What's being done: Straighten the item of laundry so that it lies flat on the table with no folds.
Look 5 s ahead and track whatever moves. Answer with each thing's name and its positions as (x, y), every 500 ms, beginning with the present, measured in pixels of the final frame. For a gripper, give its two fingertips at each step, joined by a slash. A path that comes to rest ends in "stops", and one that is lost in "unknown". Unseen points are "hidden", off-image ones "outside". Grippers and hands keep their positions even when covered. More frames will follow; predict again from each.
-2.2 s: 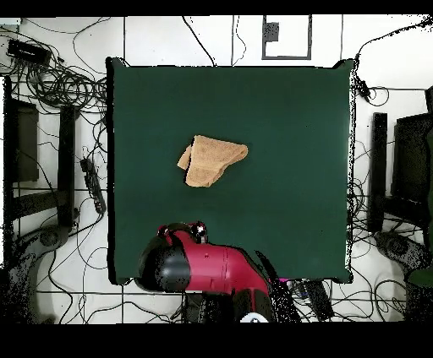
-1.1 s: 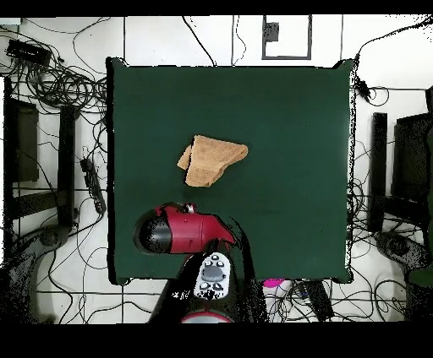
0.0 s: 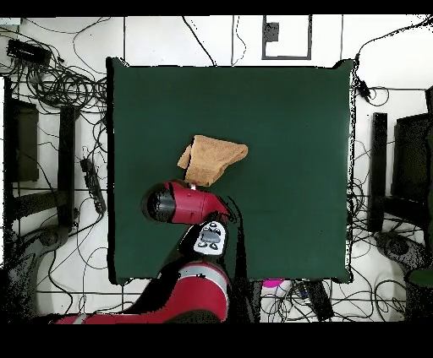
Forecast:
tan towel: (210, 158) (210, 158) (210, 158) (210, 158) (210, 158) (210, 158) (210, 158) (210, 158) (210, 157) (211, 156) (214, 146)
gripper: (181, 185)/(193, 185) (180, 185)/(192, 185) (179, 188)/(191, 187) (174, 198)/(185, 198) (175, 192)/(187, 192) (180, 180)/(191, 180) (183, 180)/(194, 179) (183, 178)/(194, 178) (180, 177)/(191, 177) (184, 170)/(195, 169) (208, 145)/(220, 145)

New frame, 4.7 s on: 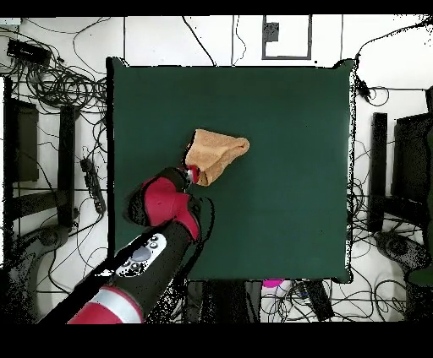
tan towel: (212, 155) (215, 141) (217, 135) (217, 135) (217, 136) (218, 136) (218, 136) (219, 147) (239, 151) (265, 148) (270, 147)
gripper: (190, 162)/(201, 162) (213, 138)/(225, 139) (213, 131)/(226, 132) (211, 141)/(223, 144) (207, 183)/(218, 186) (222, 166)/(232, 172) (226, 151)/(236, 157) (231, 158)/(241, 167) (260, 163)/(270, 174) (297, 161)/(309, 171) (282, 157)/(294, 164)

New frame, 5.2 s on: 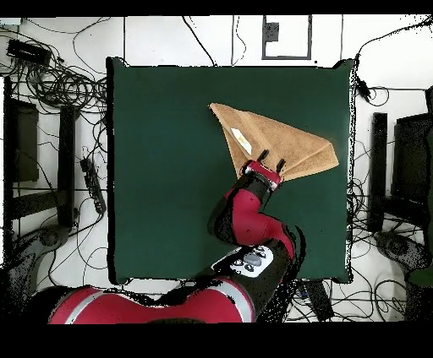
gripper: (270, 151)/(282, 158) (250, 149)/(261, 156) (236, 154)/(246, 161) (226, 157)/(236, 164) (225, 159)/(235, 166) (232, 159)/(242, 166) (240, 161)/(250, 168) (243, 158)/(253, 165) (250, 158)/(261, 165) (260, 155)/(271, 162) (262, 153)/(273, 160)

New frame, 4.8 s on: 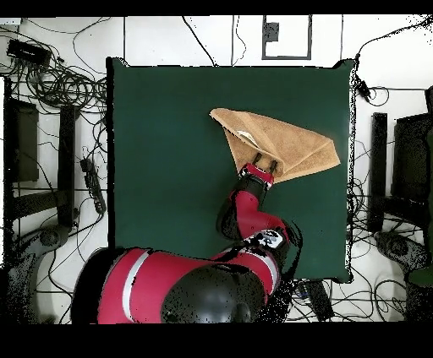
tan towel: (271, 147) (271, 146) (271, 146) (271, 145) (271, 145) (272, 144) (273, 143) (278, 137) stops
gripper: (262, 154)/(273, 160) (261, 153)/(272, 159) (256, 153)/(267, 160) (250, 151)/(261, 157) (251, 148)/(262, 154) (251, 148)/(262, 153) (253, 146)/(264, 151) (263, 133)/(275, 139) (270, 122)/(282, 127) (272, 119)/(284, 124) (271, 117)/(283, 121)

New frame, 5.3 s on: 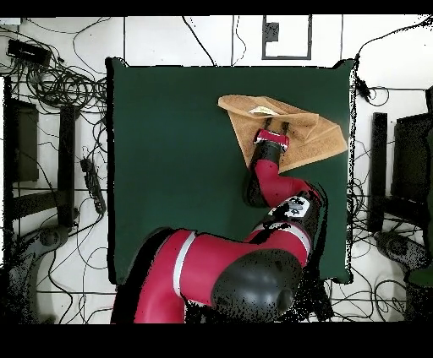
gripper: (273, 115)/(285, 119) (272, 93)/(284, 98) (269, 88)/(281, 93) (268, 99)/(280, 103) (268, 98)/(281, 102) (260, 91)/(273, 94) (259, 96)/(273, 99) (270, 119)/(282, 123) (269, 117)/(281, 121) (261, 111)/(273, 115) (261, 103)/(273, 107)

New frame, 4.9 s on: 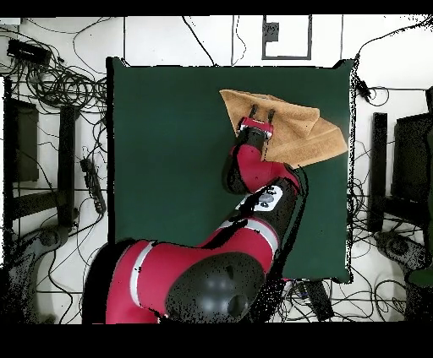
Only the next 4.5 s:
gripper: (259, 104)/(271, 108) (265, 99)/(277, 102) (264, 94)/(277, 97) (259, 75)/(273, 78) (258, 89)/(271, 93) (261, 99)/(273, 104) (263, 94)/(276, 99) (277, 111)/(289, 117) (271, 129)/(282, 134) (268, 130)/(280, 135)

